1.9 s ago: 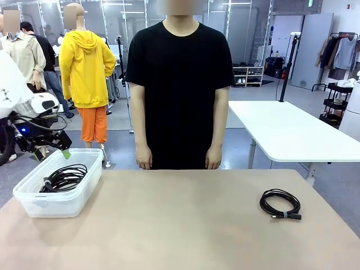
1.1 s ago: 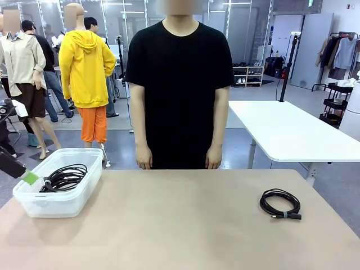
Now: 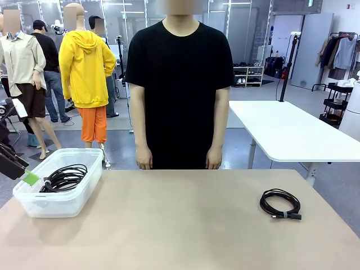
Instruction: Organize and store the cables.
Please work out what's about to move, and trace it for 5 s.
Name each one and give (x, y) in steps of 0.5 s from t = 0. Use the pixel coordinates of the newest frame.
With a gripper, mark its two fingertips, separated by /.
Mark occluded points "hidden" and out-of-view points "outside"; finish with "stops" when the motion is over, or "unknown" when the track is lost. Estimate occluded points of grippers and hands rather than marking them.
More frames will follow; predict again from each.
coiled black cable: (280, 204) (280, 204) (280, 204) (280, 204) (280, 204) (280, 204) (280, 204) (281, 204) (281, 201) (276, 179) (248, 172)
robot's right gripper: outside (319, 175)/(329, 194) (307, 191)/(313, 210) (293, 208)/(299, 228) (291, 210)/(297, 231) (288, 210)/(293, 230) (287, 213)/(290, 226) (286, 216)/(288, 223) (285, 216)/(286, 219) (283, 189)/(285, 193) (259, 184)/(260, 188)

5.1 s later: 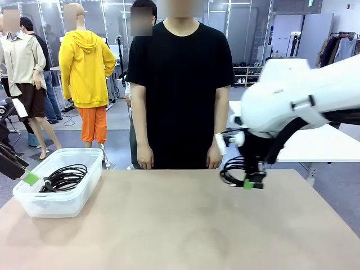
coiled black cable: (241, 172) (193, 184) (175, 202) (166, 219) stops
robot's left gripper: (35, 182)/(28, 168) (35, 182)/(28, 168) (35, 182)/(28, 168) (35, 182)/(28, 168) (43, 183)/(36, 168) (75, 183)/(71, 165) (108, 198)/(108, 178) (134, 205)/(136, 185) (141, 205)/(144, 187) (141, 205)/(144, 187) (157, 213)/(159, 193)
robot's right gripper: (248, 185)/(250, 188) (194, 195)/(194, 199) (172, 217)/(172, 221) (169, 228)/(170, 237) (171, 210)/(172, 229) (211, 186)/(207, 205) (277, 174)/(272, 188) (324, 169)/(326, 186) (349, 176)/(358, 198) stops

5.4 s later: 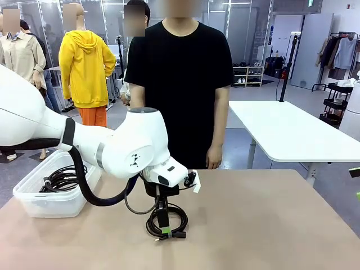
coiled black cable: (167, 222) (167, 222) (167, 222) (167, 222) (167, 221) (166, 214) (162, 195) (156, 186) (155, 184) (135, 172) (74, 156)
robot's left gripper: (168, 228)/(166, 207) (172, 236)/(170, 215) (175, 239)/(173, 218) (175, 244)/(172, 223) (172, 237)/(172, 233) (172, 233)/(172, 229) (167, 212)/(166, 208) (158, 200)/(158, 195) (158, 200)/(158, 196) (141, 185)/(142, 181) (69, 172)/(71, 168)

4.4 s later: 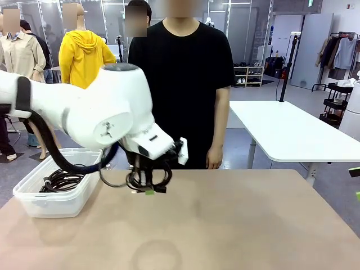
coiled black cable: (149, 176) (80, 157) (46, 150) (50, 154) (54, 157) (59, 162) (63, 169) (66, 173) stops
robot's left gripper: (151, 192)/(151, 187) (82, 173)/(84, 169) (42, 168)/(44, 164) (42, 168)/(44, 165) (48, 169)/(50, 166) (59, 178)/(60, 175) (62, 186)/(67, 171) (60, 181)/(66, 166) stops

